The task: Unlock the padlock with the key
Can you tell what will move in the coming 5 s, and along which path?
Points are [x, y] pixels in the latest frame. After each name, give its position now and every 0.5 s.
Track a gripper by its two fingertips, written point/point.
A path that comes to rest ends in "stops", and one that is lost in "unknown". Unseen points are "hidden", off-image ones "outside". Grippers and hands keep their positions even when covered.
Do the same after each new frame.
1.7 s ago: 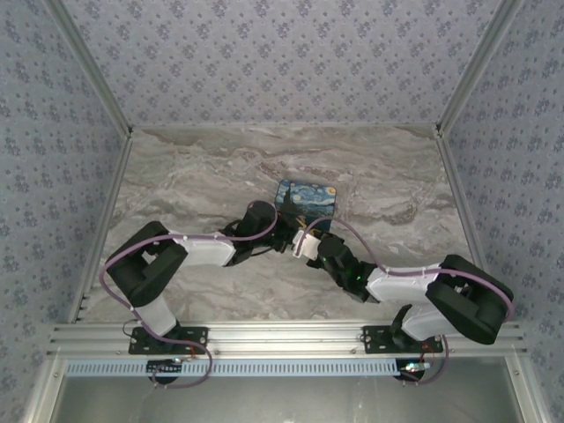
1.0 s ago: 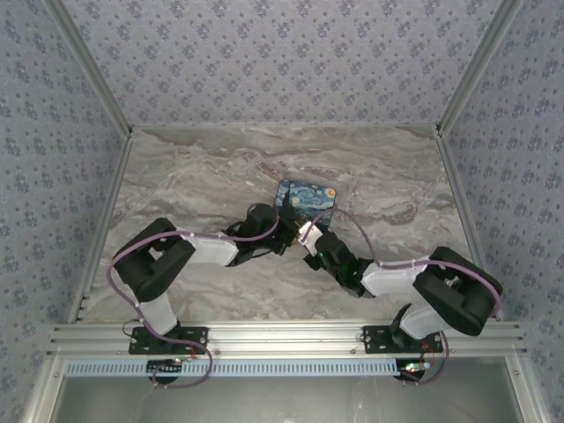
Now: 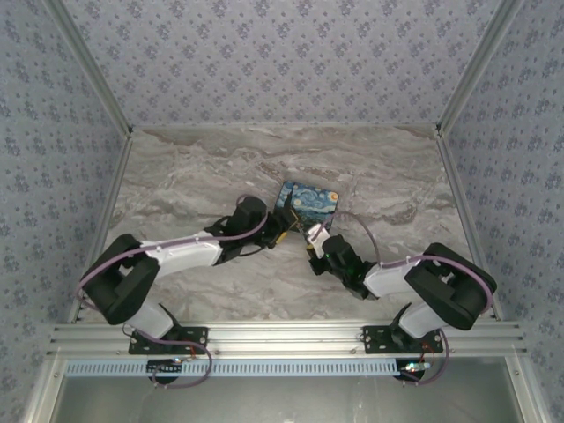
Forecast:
Starry Night tin box: [306, 208] [308, 208] [309, 209] [307, 211] [305, 213] [303, 214] [302, 214] [298, 215] stops
small blue padlock: [306, 234] [311, 233] [315, 233] [316, 235] [317, 237] [318, 238] [313, 240] [308, 240] stops
small metal key: hidden hidden [319, 241] [320, 243] [321, 245] [322, 246] [312, 248] [302, 248] stops
robot's left gripper: [285, 232]/[295, 220] [256, 205]/[277, 193] [265, 207]/[287, 197] [266, 208]/[287, 199] [259, 220]/[279, 210] [256, 226]/[276, 215] [255, 227]/[274, 216] [252, 230]/[272, 219] [251, 233]/[271, 221] stops
robot's right gripper: [310, 245]/[311, 245] [317, 243]/[317, 243] [319, 246]/[319, 246] [321, 246]/[321, 246] [321, 249]/[321, 249] [323, 249]/[323, 249] [321, 247]/[323, 248] [326, 239]/[336, 242] [332, 228]/[349, 230] [330, 230]/[345, 234] [316, 230]/[331, 234]

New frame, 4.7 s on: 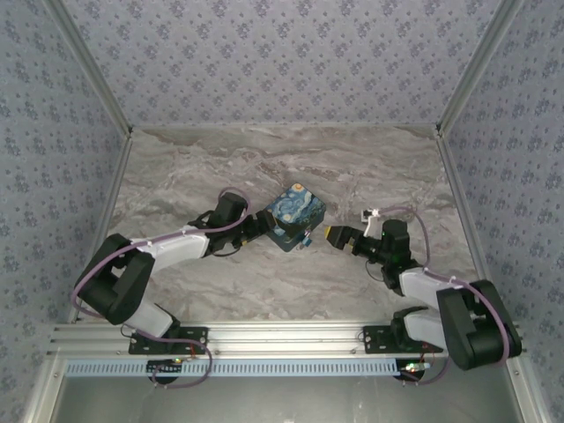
robot's right gripper: [326, 230]/[340, 234] [311, 228]/[325, 232] [302, 229]/[315, 231] [299, 228]/[310, 229] [299, 229]/[308, 230] [300, 231]/[308, 232] [302, 234]/[307, 235] [304, 237]/[308, 238] [305, 236]/[309, 237] [308, 239]/[314, 240] [303, 239]/[309, 239]

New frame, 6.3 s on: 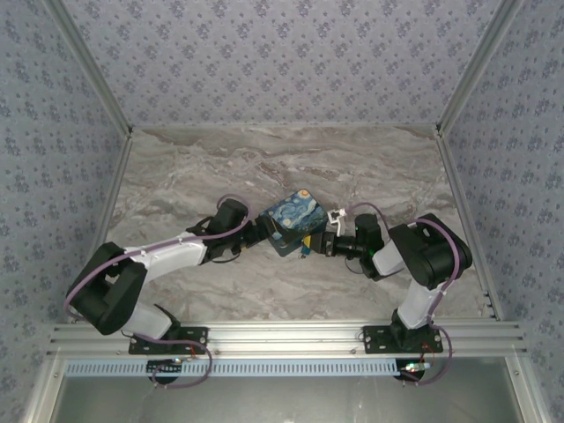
robot's left gripper: [249, 241]/[270, 229] [249, 241]/[270, 229] [248, 241]/[269, 229] [238, 242]/[263, 231] [239, 215]/[267, 213] [250, 215]/[273, 213] [252, 215]/[274, 213] [252, 215]/[274, 212] [252, 215]/[274, 212] [252, 215]/[274, 212] [250, 220]/[273, 217]

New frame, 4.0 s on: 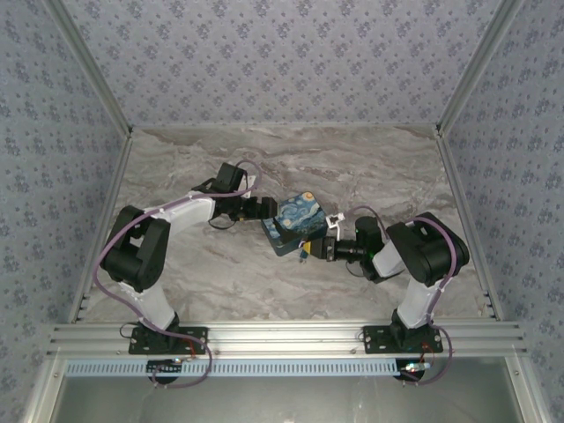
Starry Night tin box: [294, 223] [295, 223] [295, 222] [295, 220] [294, 218] [292, 217] [289, 215] stops
small blue padlock: [303, 251] [305, 250] [309, 247] [313, 240] [318, 234] [323, 231] [330, 233] [337, 259] [337, 271] stops
small metal key: [300, 261] [304, 260] [308, 257] [312, 250] [316, 244] [320, 240] [327, 242] [336, 268] [337, 280] stops
robot's left gripper: [252, 214]/[274, 212] [252, 215]/[274, 212] [250, 220]/[273, 217] [253, 223]/[276, 219] [253, 224]/[276, 220] [251, 225]/[274, 220] [243, 220]/[266, 215] [236, 207]/[261, 201] [229, 201]/[255, 197] [224, 207]/[250, 202] [191, 200]/[222, 195]
robot's right gripper: [304, 246]/[306, 246] [306, 246]/[307, 246] [312, 242]/[312, 242] [318, 235]/[318, 235] [320, 225]/[320, 225] [325, 220]/[325, 220] [334, 227]/[334, 227] [339, 254]/[339, 254] [338, 270]/[339, 270] [333, 262]/[338, 263] [353, 223]/[376, 225]

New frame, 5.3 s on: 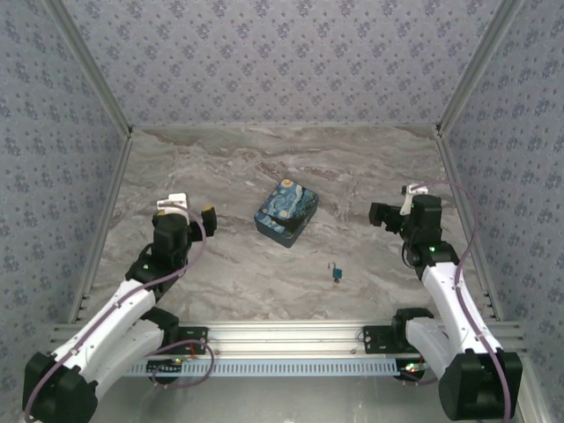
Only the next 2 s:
robot's left gripper: [173, 211]/[206, 207] [157, 215]/[190, 212] [165, 214]/[196, 213] [161, 205]/[192, 204] [159, 204]/[189, 201]
robot's right gripper: [377, 206]/[409, 210] [385, 214]/[415, 221] [380, 203]/[410, 207] stops

